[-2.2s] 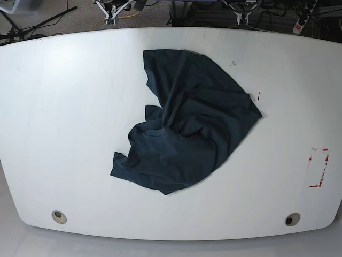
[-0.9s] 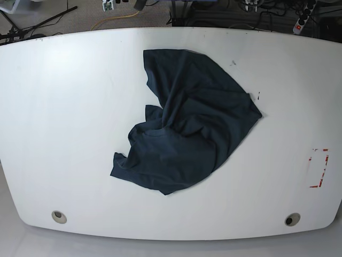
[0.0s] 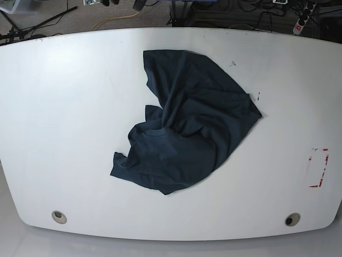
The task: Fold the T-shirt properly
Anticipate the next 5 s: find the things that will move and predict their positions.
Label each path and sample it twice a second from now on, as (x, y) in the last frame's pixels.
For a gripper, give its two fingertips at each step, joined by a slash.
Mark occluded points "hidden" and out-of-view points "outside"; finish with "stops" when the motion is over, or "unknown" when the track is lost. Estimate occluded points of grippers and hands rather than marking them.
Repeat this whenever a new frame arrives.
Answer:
robot's left gripper: (283, 10)/(263, 7) (286, 41)/(262, 38) (288, 58)/(262, 56) (289, 58)/(263, 56) (289, 58)/(263, 56) (289, 57)/(263, 56) (289, 57)/(263, 56) (289, 58)/(263, 57) (280, 60)/(254, 58) (237, 73)/(211, 68) (202, 68)/(178, 57)
robot's right gripper: (113, 5)/(106, 6) (113, 46)/(106, 47) (134, 72)/(121, 75) (151, 93)/(133, 99) (149, 112)/(131, 117) (168, 120)/(151, 129) (170, 132)/(154, 141) (172, 142)/(157, 149) (163, 154)/(162, 154) (153, 170)/(153, 171) (147, 179)/(146, 180)

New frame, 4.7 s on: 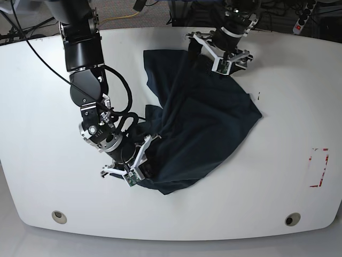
dark blue T-shirt: (188, 123) (187, 123) (195, 127) (205, 128) (208, 126) (208, 126) (208, 126) (208, 126) (208, 130) (189, 139) (200, 168)
robot's left gripper: (220, 77)/(194, 69) (197, 63)/(175, 49) (224, 75)/(217, 72) (274, 82)/(263, 75) (275, 75)/(252, 61) (255, 59)/(232, 44) (247, 54)/(225, 39) (255, 66)/(236, 57) (248, 66)/(247, 65) (286, 104)/(284, 104) (311, 160)/(309, 159)
robot's right gripper: (149, 177)/(148, 178) (148, 179)/(147, 179) (146, 178)/(145, 178) (143, 178)/(142, 178) (143, 175)/(142, 176) (144, 175)/(143, 175) (144, 175)/(143, 175) (143, 175)/(142, 175) (143, 175)/(142, 175) (135, 197)/(134, 198) (119, 245)/(118, 245)

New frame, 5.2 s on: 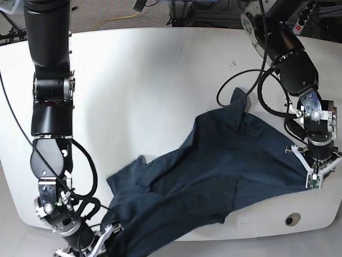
dark blue T-shirt: (204, 179) (198, 174) (192, 170) (191, 158) (194, 142) (194, 142) (194, 142) (194, 142) (193, 141) (193, 141) (188, 137)
robot's left gripper: (324, 184)/(322, 184) outside (336, 174)/(334, 174) (320, 115)/(318, 114) (317, 104)/(316, 103) (316, 102)/(315, 101) stops
robot's right gripper: outside outside (76, 221)/(75, 222) (92, 150)/(91, 150) (90, 128)/(86, 128) (107, 93)/(90, 93) (139, 95)/(121, 95) (148, 114)/(134, 110) (160, 107)/(147, 105) (156, 103)/(150, 102) (145, 90)/(144, 90)

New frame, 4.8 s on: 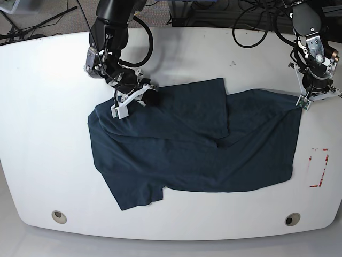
dark blue T-shirt: (193, 141) (179, 130) (177, 128) (174, 127) (173, 130) (178, 155) (186, 190) (197, 218) (200, 211) (155, 168) (167, 141)
robot's left gripper: (314, 101)/(312, 101) (312, 104)/(310, 103) (303, 104)/(302, 103) (303, 110)/(301, 109) (294, 115)/(293, 114) (289, 163)/(287, 162) (316, 224)/(314, 224) outside (319, 240)/(318, 239) (294, 162)/(293, 161) (296, 100)/(294, 99)
robot's right gripper: (153, 99)/(152, 99) (123, 81)/(122, 81) (114, 68)/(113, 69) (83, 82)/(82, 83) (80, 100)/(79, 100) (74, 159)/(73, 159) (74, 223)/(73, 223) outside (51, 223)/(50, 223) (60, 154)/(59, 154) (74, 100)/(73, 100)

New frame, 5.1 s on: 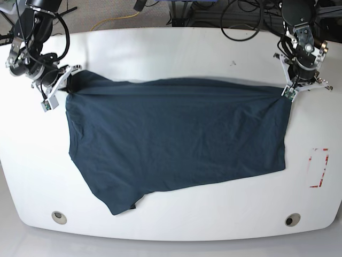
dark blue T-shirt: (170, 136) (171, 126) (172, 138) (172, 139) (172, 139) (172, 139) (172, 140) (170, 139) (172, 142) stops
robot's left gripper: (298, 92)/(297, 92) (303, 89)/(302, 89) (304, 116)/(303, 116) (301, 123)/(297, 121) (312, 131)/(290, 119) (304, 120)/(283, 108) (294, 122)/(273, 111) (296, 122)/(275, 111) (298, 121)/(277, 110) (299, 119)/(278, 108) (321, 124)/(298, 119)
robot's right gripper: (75, 91)/(75, 91) (78, 83)/(77, 83) (78, 111)/(78, 111) (83, 123)/(79, 123) (95, 107)/(79, 109) (112, 94)/(97, 94) (110, 96)/(109, 96) (93, 111)/(92, 111) (101, 140)/(100, 140) (79, 134)/(66, 137) (81, 112)/(64, 115)

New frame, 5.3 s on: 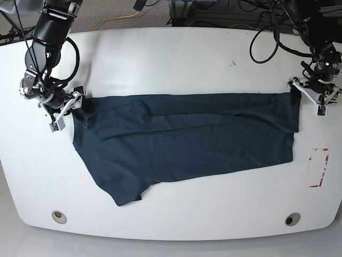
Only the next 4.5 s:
dark blue T-shirt: (174, 140) (174, 129) (173, 118) (176, 98) (178, 92) stops
robot's left gripper: (318, 110)/(296, 108) (301, 108)/(286, 106) (297, 96)/(296, 96) (306, 70)/(305, 69) (321, 80)/(301, 72) (328, 111)/(307, 104) (328, 113)/(307, 106) (330, 126)/(309, 126) (314, 127)/(292, 128) (295, 131)/(290, 131)
robot's right gripper: (85, 111)/(70, 113) (81, 113)/(80, 113) (77, 98)/(75, 98) (73, 65)/(72, 66) (78, 81)/(58, 87) (91, 133)/(73, 136) (102, 140)/(85, 141) (111, 141)/(104, 141) (109, 139)/(109, 139) (108, 139)/(108, 139)

